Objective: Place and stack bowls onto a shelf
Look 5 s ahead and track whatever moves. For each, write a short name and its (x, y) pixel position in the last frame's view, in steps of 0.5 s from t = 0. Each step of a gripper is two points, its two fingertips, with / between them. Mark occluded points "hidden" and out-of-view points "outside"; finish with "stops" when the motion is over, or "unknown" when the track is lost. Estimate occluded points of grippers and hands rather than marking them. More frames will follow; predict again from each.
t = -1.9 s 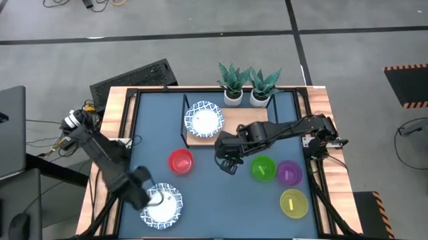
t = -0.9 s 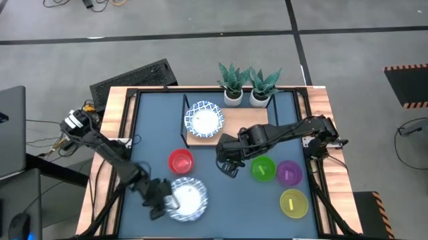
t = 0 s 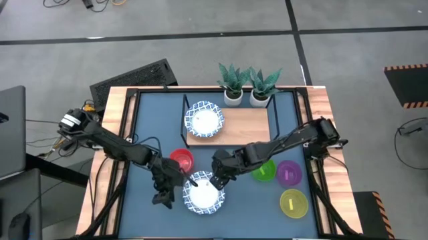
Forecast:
blue patterned white plate: (203, 193) (203, 193) (203, 193) (208, 192) (211, 193) (210, 194) (210, 194) (211, 197) (213, 194) (215, 162) (211, 121)
robot's left gripper: (174, 203)/(173, 209) (177, 172)/(175, 178) (169, 144)/(168, 149) (169, 142)/(169, 148) (170, 143)/(170, 149) (170, 142)/(171, 148) (169, 140)/(171, 147) (169, 140)/(171, 146) (169, 139)/(171, 145) (169, 138)/(171, 143) (168, 131)/(171, 137)
robot's right gripper: (216, 176)/(220, 171) (219, 180)/(223, 176) (221, 185)/(225, 181) (218, 193)/(222, 190) (218, 193)/(223, 189) (231, 185)/(237, 181) (227, 187)/(235, 182) (222, 191)/(229, 187) (224, 188)/(225, 188) (224, 155)/(224, 155) (228, 108)/(228, 107)

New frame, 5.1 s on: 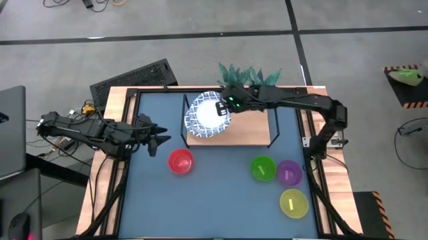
blue patterned white plate: (210, 113) (204, 118) stops
green bowl: (263, 168) (263, 168) (263, 168) (263, 168) (263, 168) (263, 168) (260, 168) (259, 168) (259, 167) (252, 153) (241, 121)
robot's right gripper: (227, 105)/(227, 105) (218, 110)/(218, 110) (216, 111)/(219, 110) (219, 107)/(226, 105) (253, 147)/(260, 143) (264, 179)/(271, 175) (257, 178)/(262, 172) (255, 181)/(259, 174) (256, 178)/(256, 178) (242, 173)/(242, 173) (242, 135)/(242, 135)

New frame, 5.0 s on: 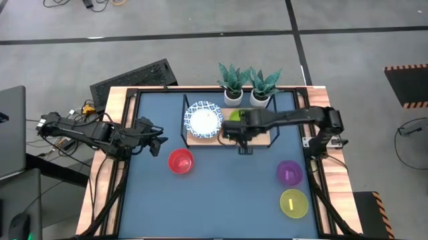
red bowl: (181, 161) (181, 161) (181, 161) (181, 161) (181, 161) (189, 167) (197, 171) (197, 171) (198, 170) (207, 161) (233, 130)
robot's left gripper: (164, 133)/(168, 138) (164, 133)/(168, 138) (164, 133)/(168, 138) (159, 140)/(163, 145) (162, 148)/(167, 151) (194, 168)/(194, 169) (184, 176)/(184, 176) (167, 157)/(167, 157) (169, 155)/(169, 155) (170, 154)/(170, 154) (173, 152)/(173, 152)
robot's right gripper: (242, 135)/(242, 135) (241, 137)/(241, 137) (242, 138)/(243, 133) (231, 138)/(232, 129) (230, 148)/(232, 140) (231, 156)/(233, 147) (205, 180)/(204, 170) (206, 187)/(203, 179) (209, 182)/(207, 180) (209, 178)/(209, 178) (240, 133)/(240, 133)

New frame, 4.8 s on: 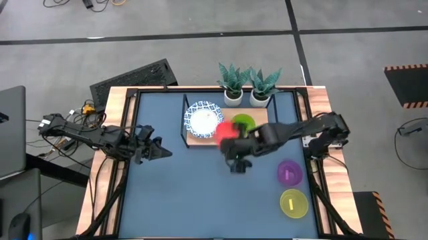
red bowl: (227, 135) (241, 123) (243, 124) hidden (243, 125) stops
purple bowl: (289, 173) (289, 173) (289, 173) (289, 173) (289, 173) (289, 173) hidden hidden hidden (233, 143) hidden
robot's left gripper: (171, 154)/(171, 154) (173, 151)/(173, 151) (173, 151)/(173, 151) (174, 149)/(174, 149) (174, 150)/(174, 150) (174, 149)/(174, 149) stops
robot's right gripper: (226, 149)/(226, 149) (241, 135)/(241, 135) (240, 137)/(240, 137) (241, 137)/(241, 134) (242, 132)/(246, 124) (267, 164)/(274, 160) (277, 177)/(285, 173) (277, 179)/(279, 178) (256, 187)/(256, 187) (232, 145)/(232, 145) (245, 124)/(245, 124)

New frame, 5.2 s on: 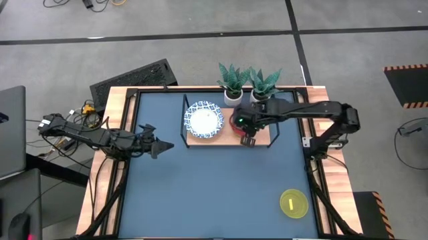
robot's right gripper: (243, 129)/(244, 129) (241, 135)/(242, 135) (238, 135)/(240, 128) (247, 167)/(255, 161) (276, 207)/(285, 204) (278, 207)/(287, 204) (274, 203)/(275, 202) (231, 163)/(231, 163) (243, 131)/(243, 131) (242, 132)/(242, 131) (239, 133)/(240, 129)

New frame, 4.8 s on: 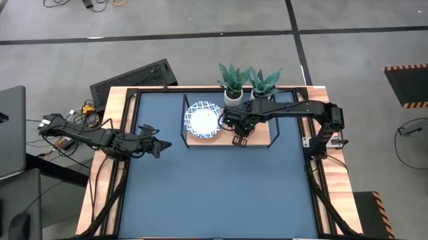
robot's left gripper: (171, 144)/(172, 144) (171, 142)/(172, 142) (171, 151)/(172, 151) (170, 134)/(170, 135) (157, 124)/(157, 124) (155, 123)/(155, 124) (156, 126)/(156, 126) (163, 138)/(163, 138) stops
robot's right gripper: (240, 133)/(241, 130) (232, 127)/(235, 122) (247, 131)/(249, 125) (273, 127)/(274, 120) (283, 134)/(282, 128) (297, 147)/(292, 141) (283, 146)/(280, 141) (277, 143)/(275, 139) (274, 144)/(273, 139) (280, 148)/(277, 142) (275, 134)/(274, 129)

